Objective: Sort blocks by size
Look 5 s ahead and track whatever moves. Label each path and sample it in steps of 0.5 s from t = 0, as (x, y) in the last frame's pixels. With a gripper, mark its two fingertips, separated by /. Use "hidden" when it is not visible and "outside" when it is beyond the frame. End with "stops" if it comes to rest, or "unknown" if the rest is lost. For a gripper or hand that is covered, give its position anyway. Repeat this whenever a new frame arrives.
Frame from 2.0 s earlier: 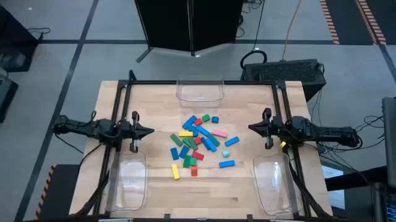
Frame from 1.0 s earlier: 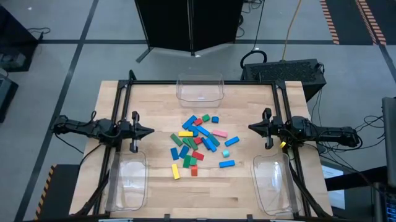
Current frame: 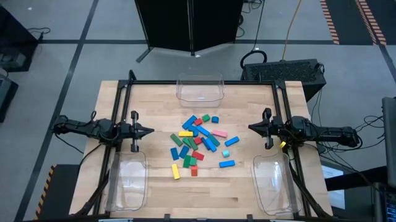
robot's left gripper: (154, 131)/(154, 131) (154, 130)/(154, 130) (153, 125)/(153, 125) (154, 119)/(155, 123) (162, 115)/(163, 119) (175, 110)/(176, 114) (180, 110)/(182, 114) (183, 118)/(185, 122) (182, 117)/(187, 125) (180, 119)/(185, 127) (183, 122)/(188, 129)
robot's right gripper: (248, 127)/(248, 127) (251, 123)/(251, 123) (254, 118)/(254, 117) (253, 109)/(254, 106) (250, 106)/(252, 102) (247, 106)/(249, 102) (244, 111)/(245, 107) (239, 114)/(242, 110) (236, 115)/(238, 111) stops

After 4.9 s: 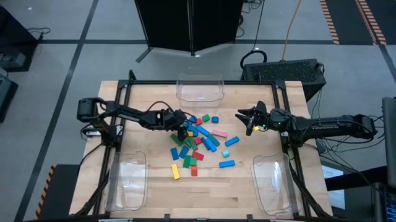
long blue block: (189, 122) (189, 122) (189, 122) (190, 122) (190, 121) (190, 121) (190, 121) (190, 119) (194, 120) (201, 128) (206, 132)
robot's left gripper: (183, 121)/(188, 129) (182, 122)/(187, 129) (182, 121)/(187, 129) (182, 119)/(188, 127) (182, 119)/(187, 127) (183, 121)/(187, 127) (183, 122)/(187, 127) (184, 122)/(187, 126) (187, 120)/(189, 124) (194, 129)/(195, 134) (199, 132)/(200, 137)
robot's right gripper: (235, 115)/(237, 111) (235, 115)/(237, 111) (235, 115)/(237, 111) (235, 115)/(237, 112) (235, 115)/(237, 112) (235, 115)/(237, 112) (235, 116)/(237, 112) (235, 116)/(237, 112) (234, 125)/(234, 121) (226, 138)/(226, 131) (216, 136)/(216, 128)

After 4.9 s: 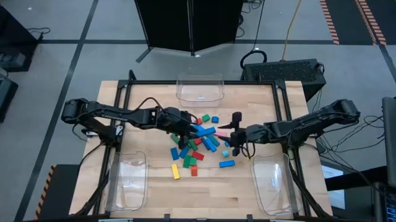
long blue block: (206, 132) (206, 133) (207, 133) (227, 134) (246, 143) (265, 163) (268, 172) (270, 181) (271, 186) (270, 189) (270, 190)
robot's left gripper: (198, 132)/(199, 137) (199, 133)/(200, 138) (200, 133)/(201, 137) (200, 129)/(200, 135) (199, 121)/(200, 127) (200, 123)/(200, 129) (197, 121)/(198, 127) (201, 125)/(201, 131) (207, 123)/(207, 134) (210, 120)/(210, 132) (213, 124)/(212, 135)
robot's right gripper: (218, 136)/(218, 128) (213, 135)/(213, 128) (213, 133)/(213, 132) (228, 132)/(228, 130) (253, 142)/(253, 140) (272, 164)/(272, 162) (277, 175)/(277, 173) (277, 179)/(279, 174) (278, 175)/(279, 168) (275, 175)/(277, 169) (263, 170)/(263, 163)

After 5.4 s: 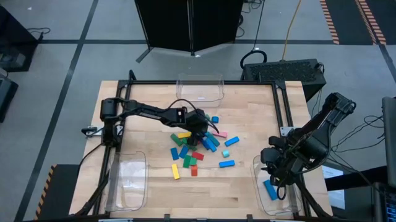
long blue block: (203, 131) (203, 130) (204, 129) (204, 129) (204, 129) (206, 129) (208, 129) (212, 134) (216, 140) (218, 142) (219, 142)
robot's left gripper: (205, 127)/(203, 137) (202, 122)/(201, 132) (202, 124)/(201, 133) (202, 126)/(200, 133) (201, 126)/(201, 132) (201, 124)/(201, 129) (206, 125)/(206, 130) (210, 134)/(209, 139) (215, 140)/(213, 144) stops
robot's right gripper: (262, 168)/(262, 161) (261, 168)/(262, 161) (261, 168)/(261, 160) (260, 167)/(261, 159) (258, 163)/(258, 155) (256, 155)/(257, 148) (249, 146)/(250, 139) (240, 148)/(240, 141) (228, 148)/(228, 141) (222, 146)/(221, 140) (221, 145)/(221, 143)

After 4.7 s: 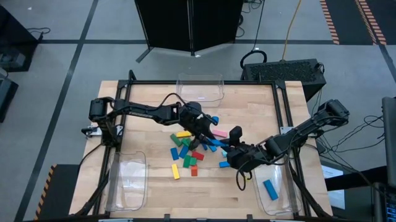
long blue block: (218, 142) (220, 141) (231, 142) (242, 147) (255, 155) (265, 163) (268, 167) (268, 170) (269, 173) stops
robot's left gripper: (216, 141)/(214, 145) (216, 138)/(215, 143) (216, 135)/(215, 141) (217, 132)/(215, 139) (215, 131)/(214, 137) (215, 129)/(214, 136) (213, 131)/(212, 137) (213, 124)/(212, 130) (213, 125)/(212, 131) stops
robot's right gripper: (221, 145)/(221, 140) (223, 143)/(223, 141) (234, 142)/(234, 140) (244, 148)/(244, 145) (258, 157)/(258, 154) (268, 166)/(268, 164) (270, 171)/(270, 169) (268, 173)/(269, 168) (270, 173)/(271, 166) (267, 169)/(268, 162) (265, 170)/(265, 163)

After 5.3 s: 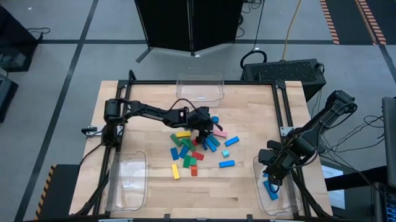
long pink block: (220, 133) (220, 133) (220, 133) (219, 132) (219, 131) (217, 129) (217, 126) (217, 125) (217, 125) (217, 125) (217, 129)
robot's left gripper: (214, 123)/(213, 133) (218, 126)/(217, 135) (220, 129)/(219, 138) (216, 129)/(216, 135) (216, 129)/(216, 134) (216, 121)/(216, 127) (216, 122)/(216, 127) (214, 121)/(215, 130) (212, 121)/(213, 130) (213, 125)/(213, 128) (213, 128)/(214, 132)
robot's right gripper: (263, 172)/(264, 165) (263, 172)/(263, 165) (263, 172)/(263, 165) (263, 172)/(263, 165) (262, 172)/(262, 164) (262, 171)/(262, 163) (258, 168)/(257, 161) (254, 166)/(253, 159) (254, 166)/(253, 159) (251, 163)/(251, 155) (247, 153)/(247, 145)

